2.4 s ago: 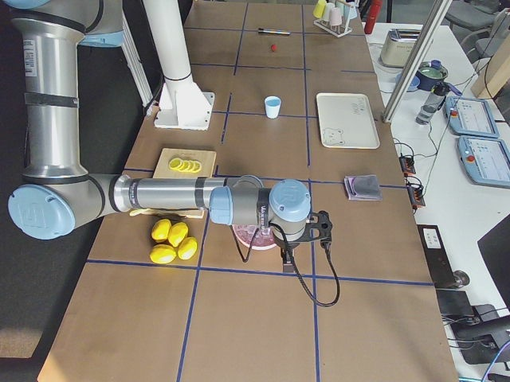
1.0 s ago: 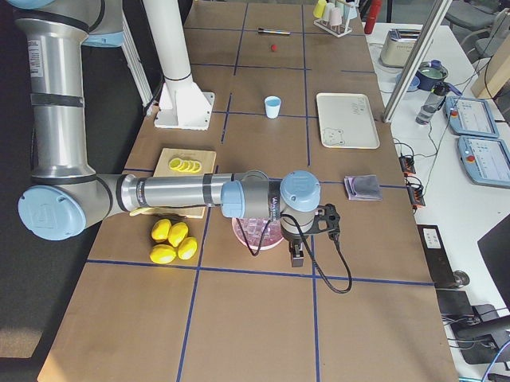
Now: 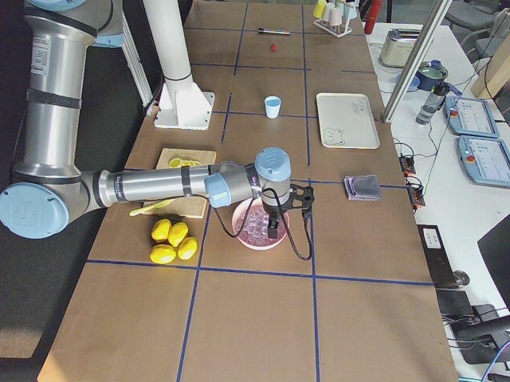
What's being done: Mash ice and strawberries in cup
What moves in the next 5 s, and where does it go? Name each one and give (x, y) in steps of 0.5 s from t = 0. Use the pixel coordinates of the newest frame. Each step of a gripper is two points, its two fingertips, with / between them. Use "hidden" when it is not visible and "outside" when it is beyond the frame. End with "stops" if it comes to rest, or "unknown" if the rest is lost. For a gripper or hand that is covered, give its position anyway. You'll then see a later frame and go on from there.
robot's right gripper: (280, 210)/(276, 235) (271, 213)/(268, 236) (268, 215)/(265, 235) (266, 221)/(265, 234) (265, 223)/(263, 233) stops

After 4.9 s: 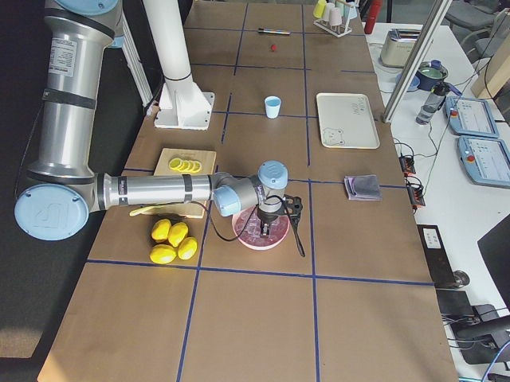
clear ice cube: (265, 236) (266, 235) (267, 233) (268, 232) (275, 197) (283, 160) (285, 133) (281, 118) (277, 104) hidden hidden
robot's right gripper: (265, 224)/(264, 236) (266, 224)/(265, 236) (266, 227)/(265, 235) (269, 227)/(268, 233) (271, 206)/(271, 213) (285, 163)/(285, 168) (287, 117)/(286, 122) (282, 98)/(281, 101) (277, 94)/(276, 98) (273, 98)/(273, 101) (272, 96)/(272, 99)

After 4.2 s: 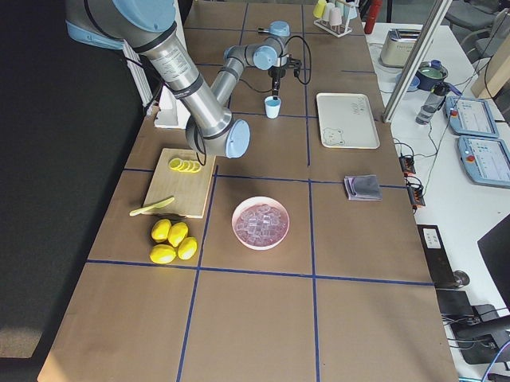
robot's right gripper: (275, 96)/(275, 99) (272, 98)/(271, 101) (273, 94)/(272, 99) (275, 90)/(274, 102) (279, 98)/(278, 111) (281, 119)/(281, 135) (277, 157)/(280, 175) (273, 185)/(278, 205) (268, 195)/(272, 215) (266, 202)/(270, 219) (266, 207)/(269, 223)

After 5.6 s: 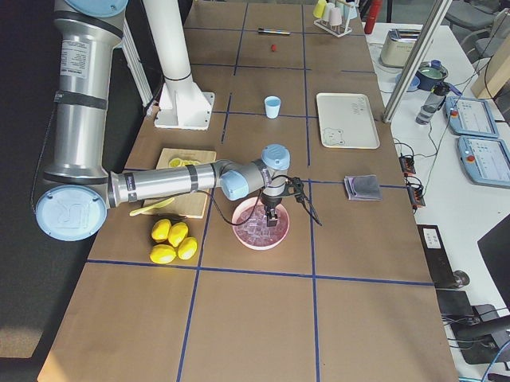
clear ice cube: (271, 224) (271, 224) (271, 224) (272, 219) (274, 208) (278, 168) (283, 128) (279, 108) (274, 95) hidden hidden
robot's right gripper: (267, 210)/(270, 225) (266, 211)/(269, 226) (265, 212)/(267, 226) (265, 216)/(266, 222) (270, 206)/(271, 212) (285, 167)/(287, 173) (282, 123)/(283, 128) (275, 101)/(275, 105) (274, 93)/(274, 97) stops

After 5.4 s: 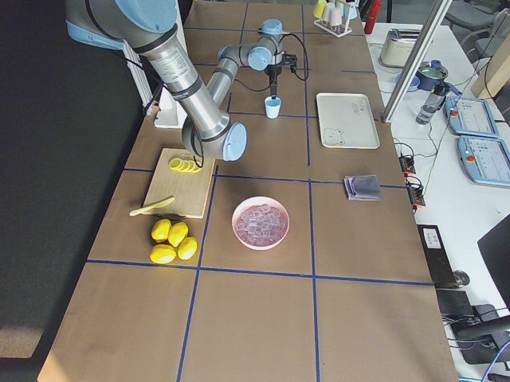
robot's right gripper: (273, 86)/(274, 99) (276, 94)/(275, 108) (273, 120)/(273, 136) (263, 159)/(265, 178) (260, 189)/(262, 209) (258, 202)/(259, 222) (257, 208)/(258, 227) (254, 210)/(256, 227) (253, 213)/(255, 227) (253, 214)/(254, 228) (252, 218)/(253, 226)

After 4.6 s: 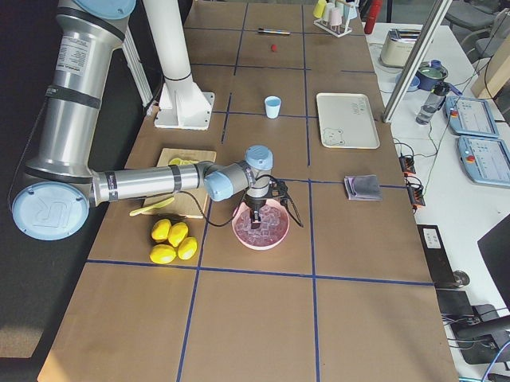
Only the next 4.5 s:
clear ice cube: (256, 227) (256, 219) (261, 199) (274, 152) (275, 123) (269, 102) (268, 97) (269, 98) (270, 99) hidden
robot's right gripper: (252, 214)/(254, 228) (252, 219)/(253, 224) (257, 200)/(258, 205) (273, 153)/(274, 158) (273, 109)/(273, 113) (269, 95)/(268, 98) stops

